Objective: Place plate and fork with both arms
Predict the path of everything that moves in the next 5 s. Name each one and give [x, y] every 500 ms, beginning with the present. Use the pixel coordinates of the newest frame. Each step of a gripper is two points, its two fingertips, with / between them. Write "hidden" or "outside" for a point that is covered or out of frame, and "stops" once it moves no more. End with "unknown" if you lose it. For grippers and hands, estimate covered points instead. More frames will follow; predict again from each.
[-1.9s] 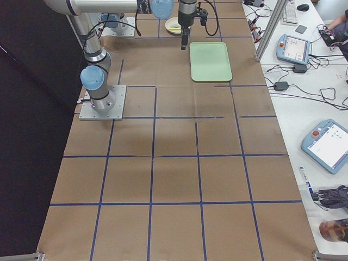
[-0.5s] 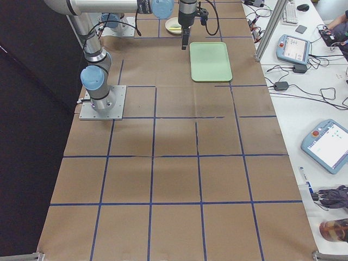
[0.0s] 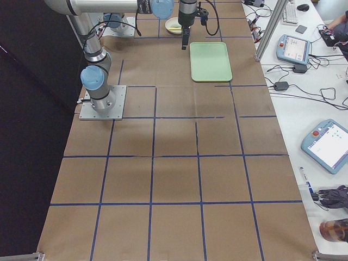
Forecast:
white round plate: [178, 26] [178, 26] [178, 26] [178, 26] [178, 26] [178, 26] [178, 26] [179, 25] [181, 24] [188, 25] [200, 33]
yellow plastic fork: [179, 28] [179, 28] [179, 28] [179, 28] [179, 28] [179, 28] [179, 28] [179, 28] [182, 26] [189, 27] [201, 36]
pale green spoon: [179, 26] [179, 26] [179, 26] [179, 26] [179, 26] [179, 26] [179, 26] [180, 25] [182, 24] [189, 24] [201, 33]
robot's left gripper: outside/[180, 3] outside/[177, 3] [175, 4]/[175, 8] [177, 11]/[177, 13] [178, 15]/[178, 16] [178, 17]/[178, 18] [178, 19]/[178, 19] [178, 19]/[178, 19] [180, 18]/[180, 18] [185, 18]/[185, 18] [197, 26]/[197, 26]

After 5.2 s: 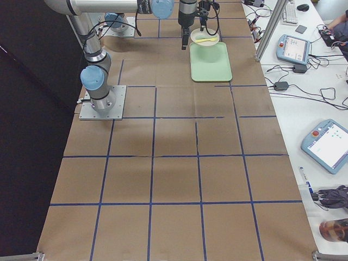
white round plate: [205, 37] [211, 50] [213, 55] [213, 56] stops
yellow plastic fork: [206, 40] [212, 53] [214, 58] [214, 59] stops
pale green spoon: [206, 37] [212, 49] [214, 55] [214, 56] stops
robot's left gripper: [202, 31]/[202, 31] [209, 43]/[209, 44] [210, 47]/[210, 47] [210, 48]/[210, 48] [212, 48]/[212, 48] [212, 48]/[212, 48] [211, 44]/[211, 45] [202, 21]/[202, 25] outside outside outside
robot's right gripper: [184, 38]/[184, 49] [184, 38]/[184, 49] [184, 38]/[184, 49] [184, 38]/[184, 49] [184, 38]/[184, 49] [184, 38]/[184, 49] [184, 38]/[184, 49] [184, 38]/[184, 49] [186, 36]/[186, 47] [190, 35]/[190, 46] [204, 32]/[206, 42]

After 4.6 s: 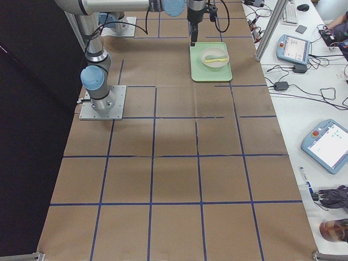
robot's right gripper: [193, 34]/[194, 45] [209, 32]/[210, 42] [215, 36]/[217, 45] [217, 43]/[219, 52] [215, 49]/[216, 55] [213, 54]/[214, 59] [213, 56]/[213, 60] [213, 58]/[214, 63] stops

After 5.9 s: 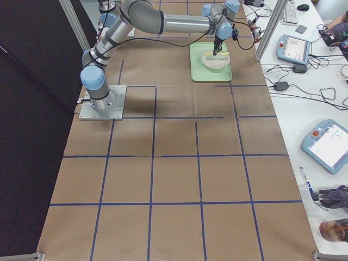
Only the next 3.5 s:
yellow plastic fork: [217, 53] [215, 61] [215, 71] [215, 74] [214, 75] stops
robot's right gripper: [214, 53]/[214, 55] [212, 60]/[212, 61] [212, 69]/[212, 71] [212, 74]/[212, 76] [214, 69]/[214, 76] [213, 59]/[214, 68] [203, 49]/[204, 59] [189, 40]/[189, 51]

